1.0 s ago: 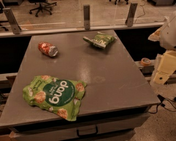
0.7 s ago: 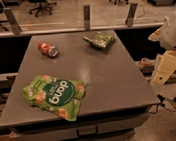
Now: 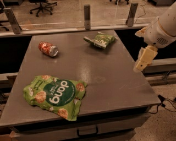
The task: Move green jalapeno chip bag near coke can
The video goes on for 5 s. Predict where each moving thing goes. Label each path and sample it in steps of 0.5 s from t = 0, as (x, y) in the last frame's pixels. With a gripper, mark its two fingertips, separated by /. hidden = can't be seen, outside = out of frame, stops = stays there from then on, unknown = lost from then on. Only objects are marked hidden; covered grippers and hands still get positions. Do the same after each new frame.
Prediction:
small green jalapeno chip bag: (100, 40) (100, 40) (100, 40) (100, 40) (100, 40) (100, 40) (99, 40) (101, 39) (102, 38) (96, 38) (87, 40)
robot gripper with yellow fingers: (135, 34)/(136, 71) (127, 30)/(126, 64) (119, 26)/(116, 56) (115, 28)/(111, 57) (107, 29)/(100, 57) (101, 35)/(95, 53) (97, 40)/(95, 47) (98, 37)/(97, 40) (99, 33)/(98, 35) (93, 33)/(93, 36) (85, 35)/(84, 39)

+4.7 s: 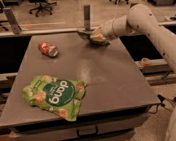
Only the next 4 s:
small green jalapeno chip bag: (94, 38) (83, 41) (73, 44) (66, 47) (66, 49) (67, 50) stops
robot gripper with yellow fingers: (92, 33)/(91, 37) (82, 36)/(81, 40) (72, 38)/(72, 43) (66, 41)/(66, 46) (66, 46)/(67, 51) (71, 36)/(75, 57) (75, 26)/(84, 62) (94, 12)/(95, 49) (111, 0)/(105, 37)

